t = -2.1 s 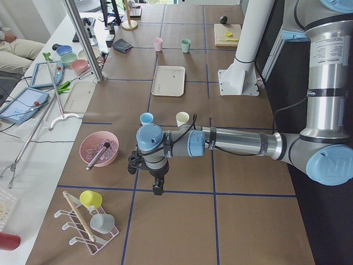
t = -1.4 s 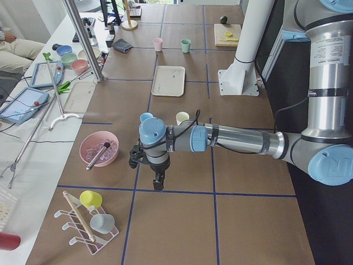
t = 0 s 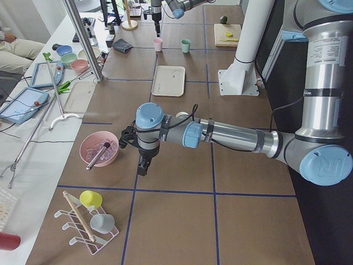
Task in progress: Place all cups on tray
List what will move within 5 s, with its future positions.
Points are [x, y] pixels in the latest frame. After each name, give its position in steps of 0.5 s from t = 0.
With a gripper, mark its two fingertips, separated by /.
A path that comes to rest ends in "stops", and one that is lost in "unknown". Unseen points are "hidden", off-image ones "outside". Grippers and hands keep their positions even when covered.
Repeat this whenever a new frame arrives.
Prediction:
pink cup: [158, 44] [158, 45] [158, 45] [159, 48] [160, 55] [161, 63] stops
robot's left gripper: [144, 173]/[153, 156] [144, 173]/[153, 155] [144, 173]/[153, 156] [145, 173]/[153, 156] [145, 173]/[153, 156] [145, 173]/[153, 156] [145, 173]/[154, 156] [145, 173]/[154, 156] [144, 172]/[152, 155] [149, 147]/[153, 131] [168, 127]/[169, 114]
robot's right gripper: [160, 37]/[159, 31] [159, 41]/[158, 35] [161, 44]/[160, 40] [158, 44]/[158, 43] [157, 49]/[157, 49] [163, 61]/[163, 61] [164, 64]/[164, 64] [163, 63]/[164, 62] [159, 56]/[162, 51] [156, 38]/[156, 32] [160, 24]/[159, 20]

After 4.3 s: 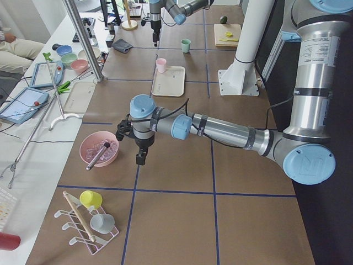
pale yellow cup: hidden hidden [183, 120] [183, 120] [183, 121] [181, 116] [179, 104] [178, 93] [178, 85] stops
robot's left gripper: [144, 160]/[149, 144] [160, 133]/[163, 119] [175, 125]/[175, 113] [181, 127]/[180, 115] [183, 128]/[181, 119] [182, 122]/[182, 121] [180, 100]/[180, 99] [181, 86]/[181, 86] [180, 89]/[180, 88] [179, 89]/[177, 86] [176, 93]/[173, 83]
robot's right gripper: [157, 46]/[158, 40] [158, 28]/[157, 23] [162, 23]/[160, 19] [162, 23]/[161, 18] [162, 23]/[161, 18] [162, 23]/[161, 18] [162, 23]/[161, 18] [162, 23]/[161, 18] [162, 23]/[161, 18] [162, 22]/[161, 18] [170, 24]/[170, 19]

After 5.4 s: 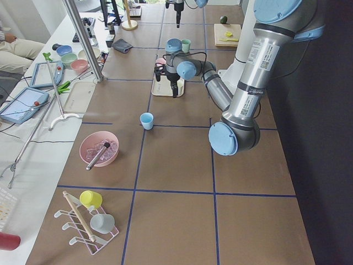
robot's left gripper: [175, 98]/[173, 87] [175, 98]/[173, 87] [175, 98]/[173, 87] [175, 98]/[173, 87] [175, 98]/[173, 87] [175, 99]/[173, 88] [175, 99]/[173, 88] [175, 99]/[173, 88] [175, 99]/[173, 88] [170, 102]/[169, 91] [153, 117]/[153, 106]
robot's right gripper: [181, 31]/[182, 26] [188, 39]/[189, 33] [190, 43]/[190, 37] [189, 44]/[189, 41] [187, 45]/[187, 45] [184, 50]/[184, 50] [181, 59]/[181, 59] [182, 63]/[182, 62] [178, 61]/[181, 57] [166, 44]/[169, 38] [165, 27]/[166, 22]

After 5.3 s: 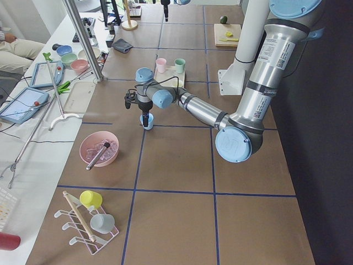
light blue cup: [147, 121] [147, 120] [147, 119] [147, 116] [153, 101] [158, 87] stops
robot's left gripper: [147, 125]/[148, 113] [146, 130]/[146, 119] [149, 129]/[149, 120] [147, 119]/[147, 118] [152, 97]/[152, 96] [160, 87]/[160, 87] [162, 88]/[160, 85] [155, 97]/[153, 87] [144, 125]/[147, 112] [141, 161]/[148, 145] [155, 181]/[159, 163]
robot's right gripper: [168, 23]/[167, 18] [168, 22]/[167, 17] [168, 22]/[167, 17] [168, 22]/[167, 17] [168, 22]/[167, 17] [168, 22]/[167, 17] [168, 22]/[167, 17] [169, 21]/[168, 16] [174, 11]/[172, 5] [182, 5]/outside [183, 5]/outside

